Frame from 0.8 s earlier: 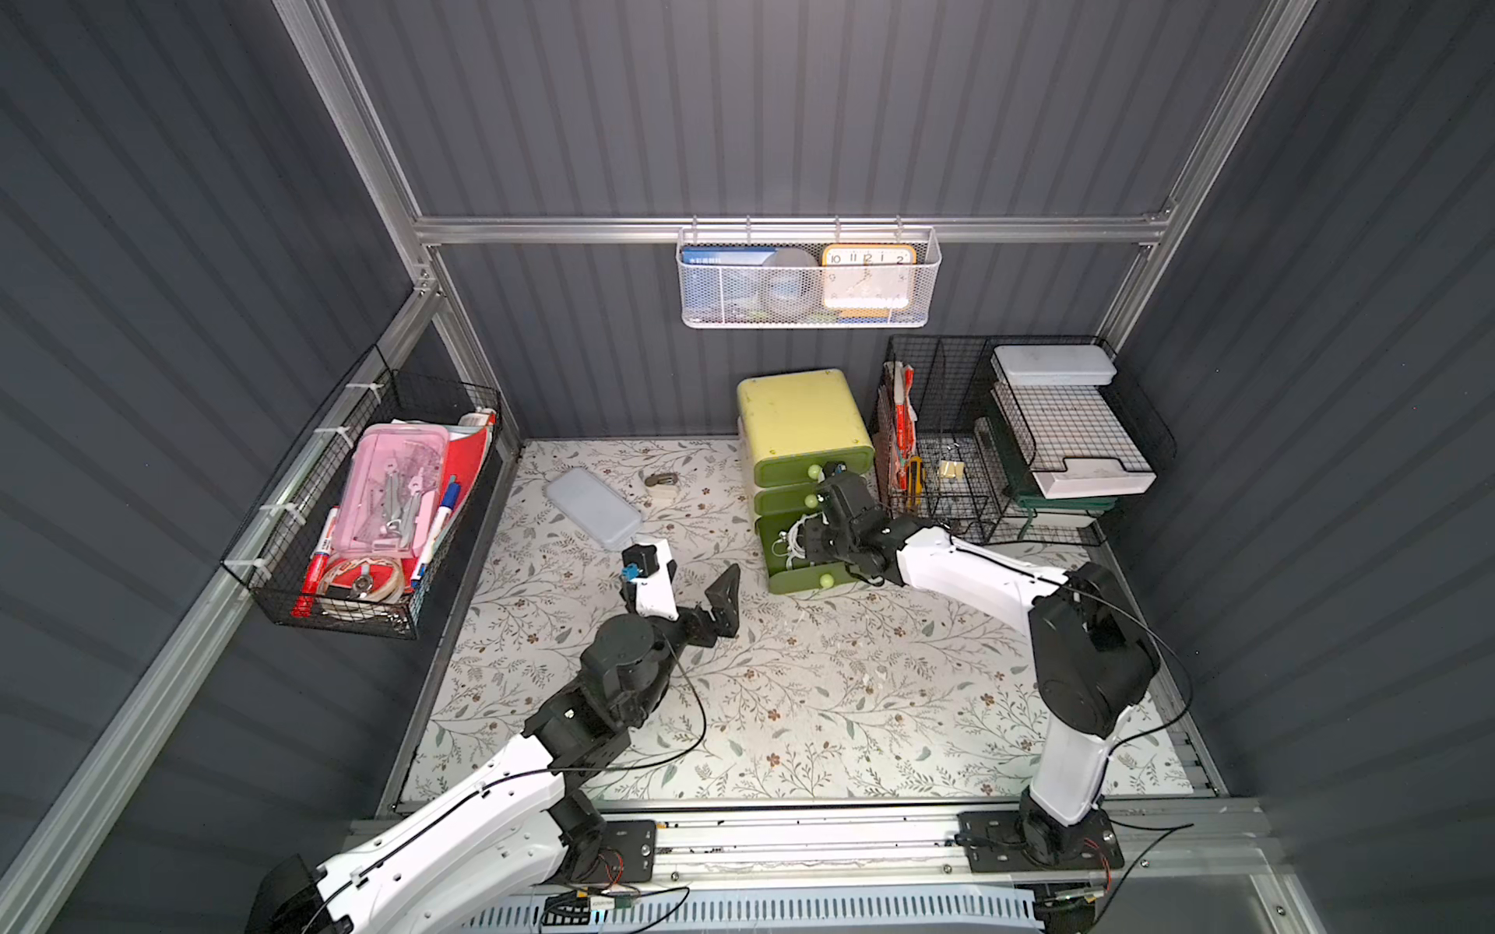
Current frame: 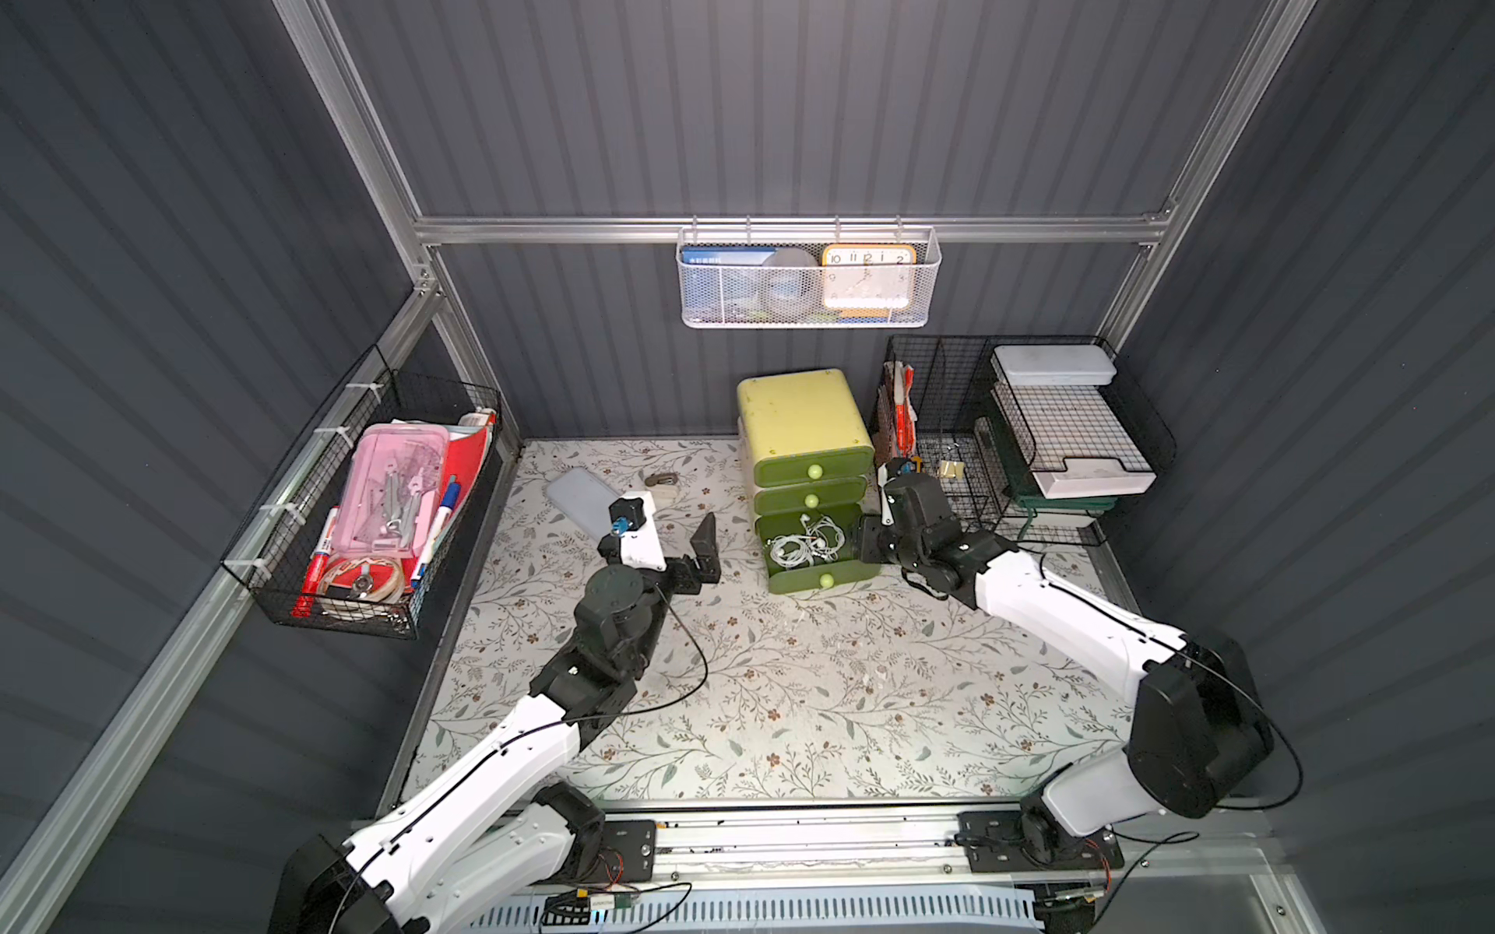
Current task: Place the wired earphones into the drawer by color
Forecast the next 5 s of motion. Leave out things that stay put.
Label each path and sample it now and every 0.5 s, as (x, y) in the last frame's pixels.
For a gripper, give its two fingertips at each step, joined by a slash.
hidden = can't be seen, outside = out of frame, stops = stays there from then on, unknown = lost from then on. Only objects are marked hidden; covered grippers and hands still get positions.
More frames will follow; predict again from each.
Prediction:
green bottom drawer: (818, 553) (818, 553) (818, 553) (818, 550) (816, 545) (814, 536) (811, 528) (808, 522) stops
robot's left gripper: (645, 514)/(710, 515) (647, 513)/(709, 514) (644, 527)/(705, 529) (646, 531)/(706, 534) (647, 537)/(707, 540) (651, 539)/(710, 543) stops
robot's right gripper: (847, 529)/(880, 529) (820, 585)/(851, 581) (814, 586)/(840, 585) (817, 579)/(835, 580) (816, 569)/(831, 570) (811, 552)/(827, 555) (804, 532)/(821, 539) (804, 522)/(821, 532) (803, 516)/(819, 526) (802, 516)/(819, 527) (816, 524)/(837, 537)

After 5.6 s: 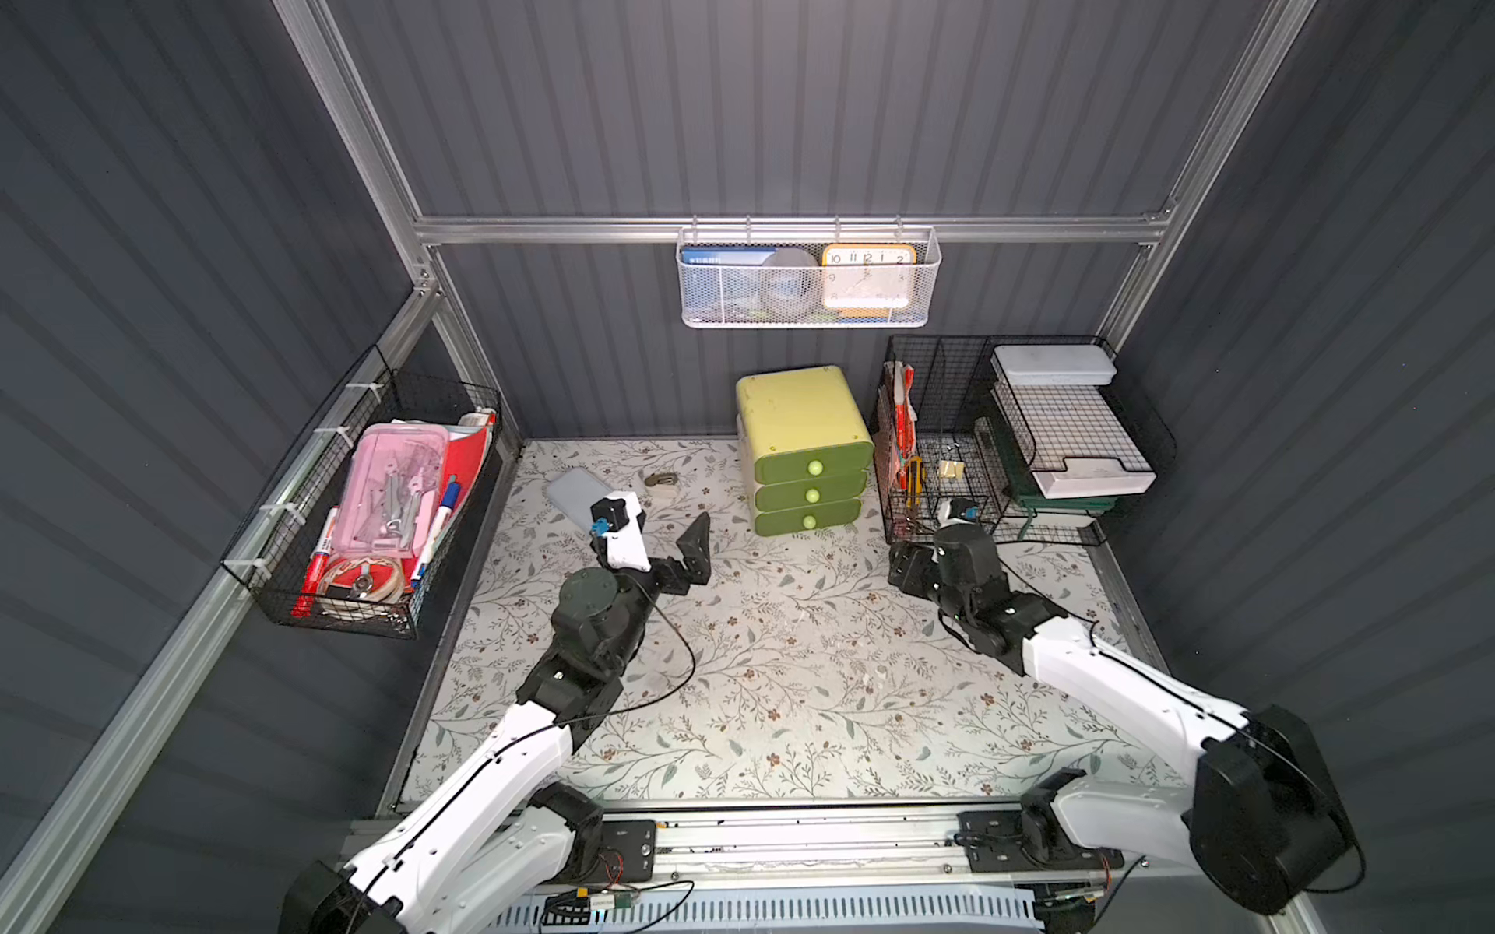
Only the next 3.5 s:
robot's left gripper: (643, 510)/(703, 515) (579, 508)/(646, 501) (550, 505)/(614, 498) (579, 508)/(635, 510) stops
robot's right gripper: (891, 550)/(929, 559) (927, 564)/(986, 570) (950, 555)/(1012, 562) (970, 546)/(1030, 555) (969, 538)/(1027, 546) (960, 555)/(1016, 560) stops

